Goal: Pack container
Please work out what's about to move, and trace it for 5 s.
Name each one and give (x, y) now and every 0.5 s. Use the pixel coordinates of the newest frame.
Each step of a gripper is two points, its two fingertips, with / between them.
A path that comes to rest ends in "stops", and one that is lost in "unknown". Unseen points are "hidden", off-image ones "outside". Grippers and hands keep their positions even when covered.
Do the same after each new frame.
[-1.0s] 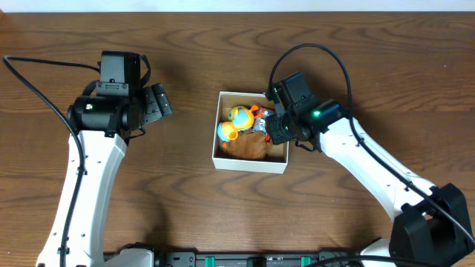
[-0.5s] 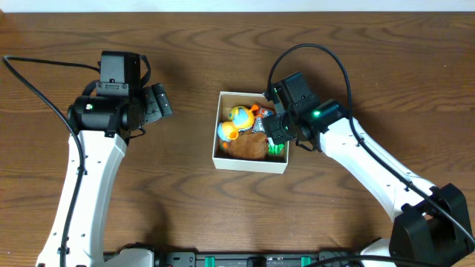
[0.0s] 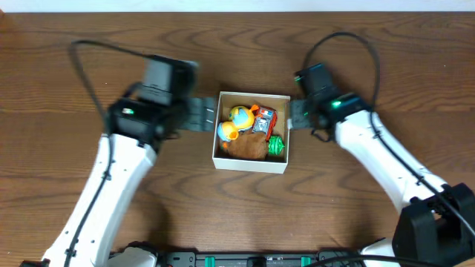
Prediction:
robot's left gripper: (175, 106)/(212, 111) (221, 108)/(252, 125) (231, 105)/(236, 108) (234, 108)/(239, 110) (244, 123)/(247, 124) (237, 115)/(246, 119) (219, 97)/(252, 112) (148, 80)/(188, 78) (125, 87)/(169, 82) (117, 153)/(161, 148) (115, 165)/(158, 158)
robot's right gripper: (294, 112)/(317, 112) (348, 119)/(369, 128) (353, 122)/(372, 130) (353, 121)/(372, 130) (353, 122)/(372, 131) (353, 123)/(373, 131) (351, 121)/(374, 129) (324, 82)/(360, 85) (335, 86)/(375, 92) (339, 137)/(382, 145) (348, 154)/(389, 166)

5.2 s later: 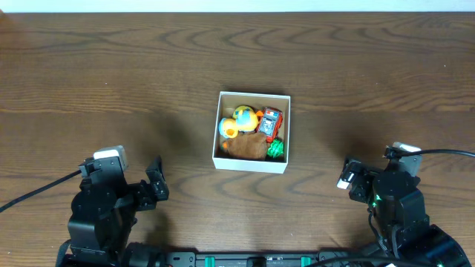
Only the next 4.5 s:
robot's left gripper: (115, 165)/(158, 158) (115, 165)/(158, 158) (115, 165)/(158, 158) (115, 165)/(158, 158) (115, 165)/(158, 158) (115, 165)/(158, 158) (108, 183)/(150, 172) (116, 156)/(155, 148) stops
robot's right gripper: (348, 154)/(389, 166) (345, 147)/(387, 152) (345, 140)/(390, 133) (343, 146)/(384, 142) (342, 149)/(382, 147) stops

